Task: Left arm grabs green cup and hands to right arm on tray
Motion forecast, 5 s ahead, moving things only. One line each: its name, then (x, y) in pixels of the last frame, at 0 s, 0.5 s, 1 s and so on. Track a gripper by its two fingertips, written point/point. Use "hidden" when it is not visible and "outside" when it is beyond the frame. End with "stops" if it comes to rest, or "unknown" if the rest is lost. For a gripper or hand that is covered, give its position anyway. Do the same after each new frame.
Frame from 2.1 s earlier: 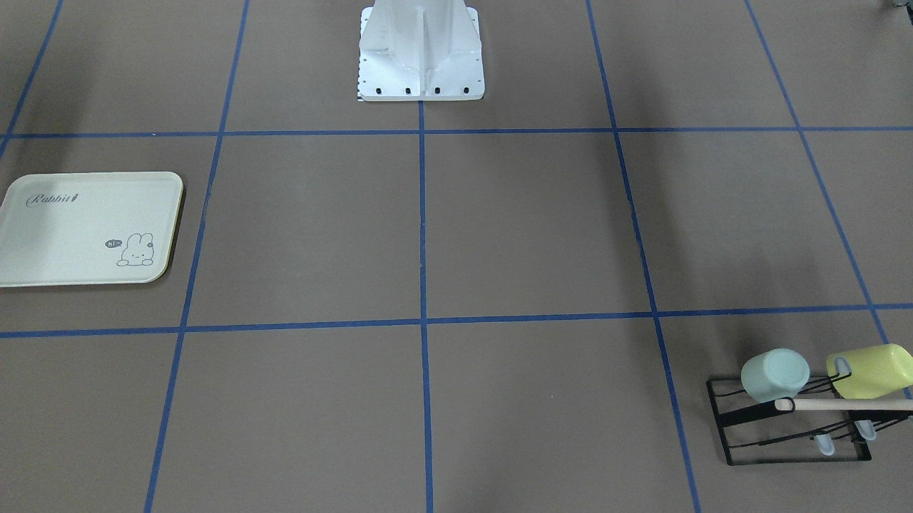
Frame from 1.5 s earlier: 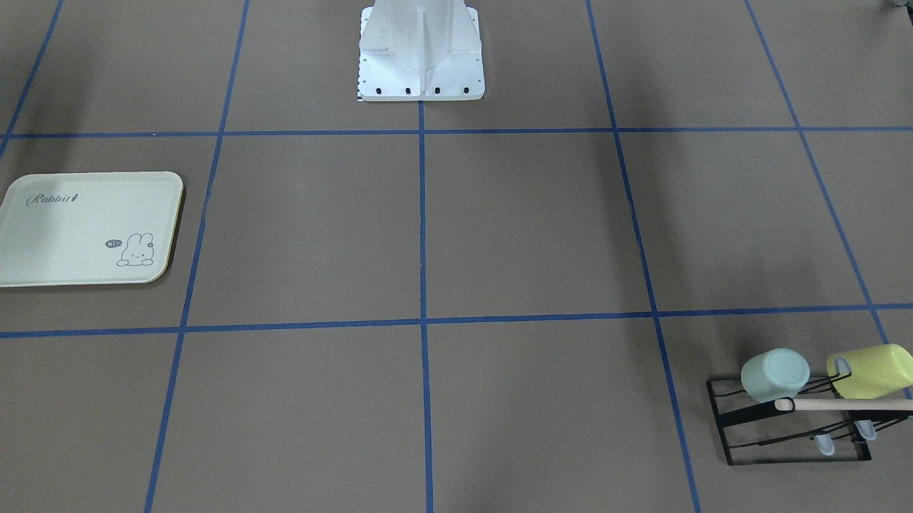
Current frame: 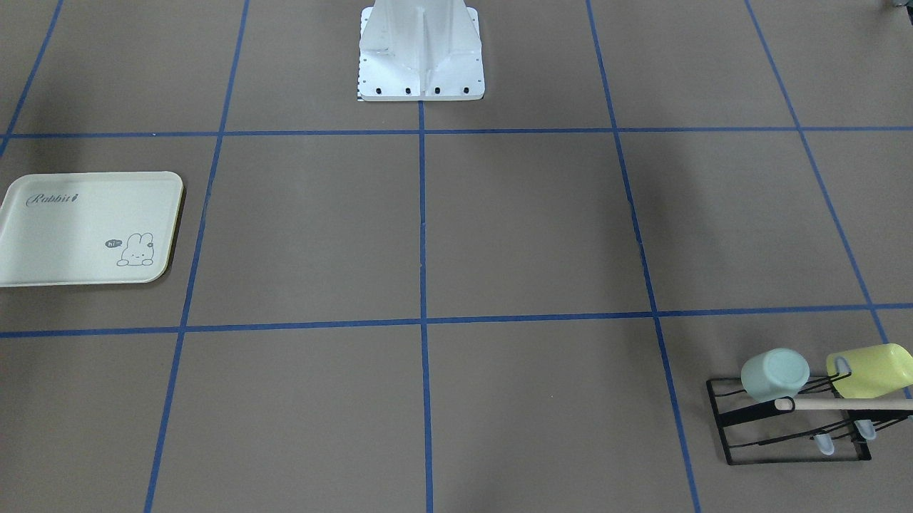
robot's left gripper: outside outside outside/(879, 302) (871, 350)/(805, 333) (844, 360)/(776, 349) (829, 366)/(760, 360) (815, 366)/(746, 362) (810, 369)/(742, 366) (810, 369)/(742, 366) (816, 371)/(748, 367) (821, 373)/(754, 369)

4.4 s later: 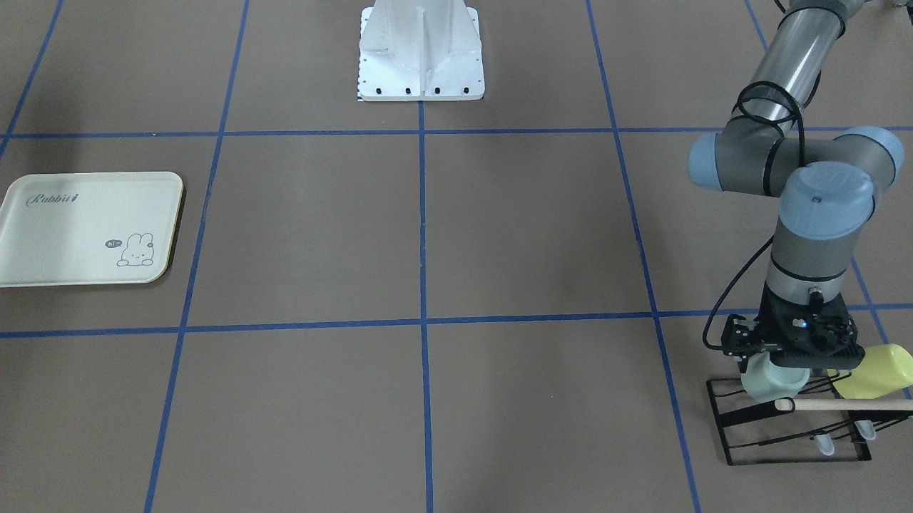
pale green cup: (775, 375) (779, 376) (784, 377) (793, 365) (807, 337) (821, 309) (735, 277) (645, 232) (568, 155) (506, 87) (454, 26)
robot's left gripper: (813, 370)/(745, 366) (821, 372)/(752, 368) (812, 376)/(763, 373) (829, 377)/(777, 373) (871, 345)/(813, 339) (857, 301)/(803, 297) (776, 284)/(734, 276) (667, 235)/(636, 217) (586, 154)/(563, 124) (510, 76)/(490, 36) (477, 43)/outside
robot's right gripper: outside outside outside outside outside outside outside (81, 156)/(43, 196) (207, 85)/(194, 147) outside/(342, 50) outside/(389, 15)

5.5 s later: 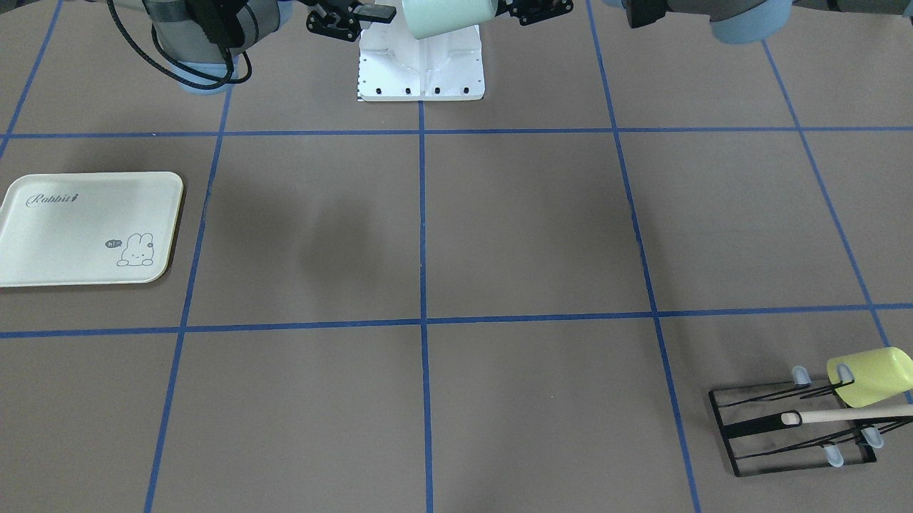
pale green cup: (449, 7) (448, 7) (447, 6) (445, 5) (443, 3) (434, 8) (424, 15) (391, 41) (291, 123) (191, 206) (127, 221)
robot's left gripper: (473, 19)/outside (471, 18)/outside (471, 17)/outside (470, 14)/outside (467, 10)/outside (466, 9)/outside (470, 12)/outside (475, 23)/outside (485, 69)/(454, 10) (515, 165)/(472, 128) (624, 237)/(568, 222)
robot's right gripper: outside/(392, 14) outside/(407, 10) outside/(412, 3) outside outside outside outside (390, 12)/(391, 15) (342, 140)/(342, 142) (206, 207)/(205, 207) (113, 218)/(111, 218)

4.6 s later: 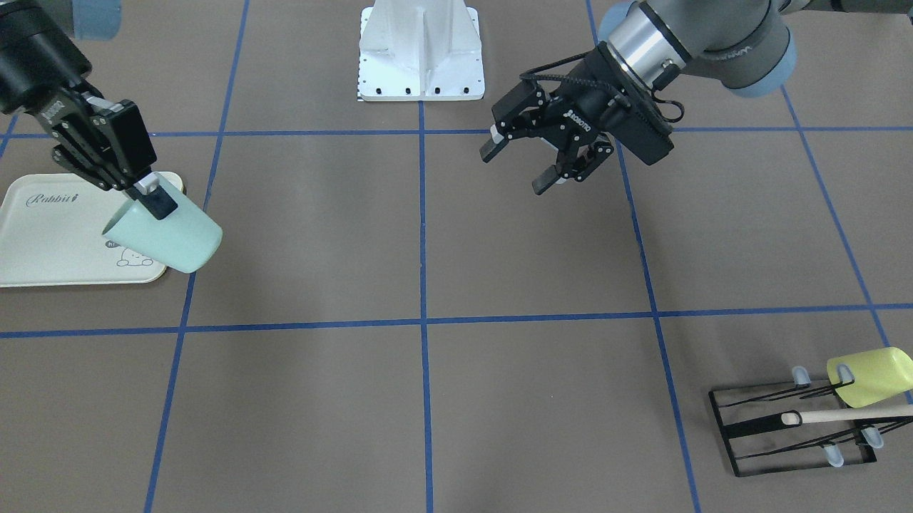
pale green cup: (164, 228) (113, 218) (62, 208) (23, 203) (41, 218) (60, 234) (71, 240) (79, 242) stops
robot's left gripper: (534, 188)/(487, 157) (666, 250)/(607, 238) (861, 251)/(792, 236) outside/(884, 219) outside outside stops
robot's right gripper: (170, 214)/(169, 214) (96, 217)/(94, 217) (46, 196)/(43, 196) (23, 185)/(21, 185) (42, 205)/(40, 205) (75, 228)/(73, 228) (93, 241)/(91, 241) (101, 239)/(83, 239) (118, 233)/(63, 233) (72, 236)/(7, 240) outside

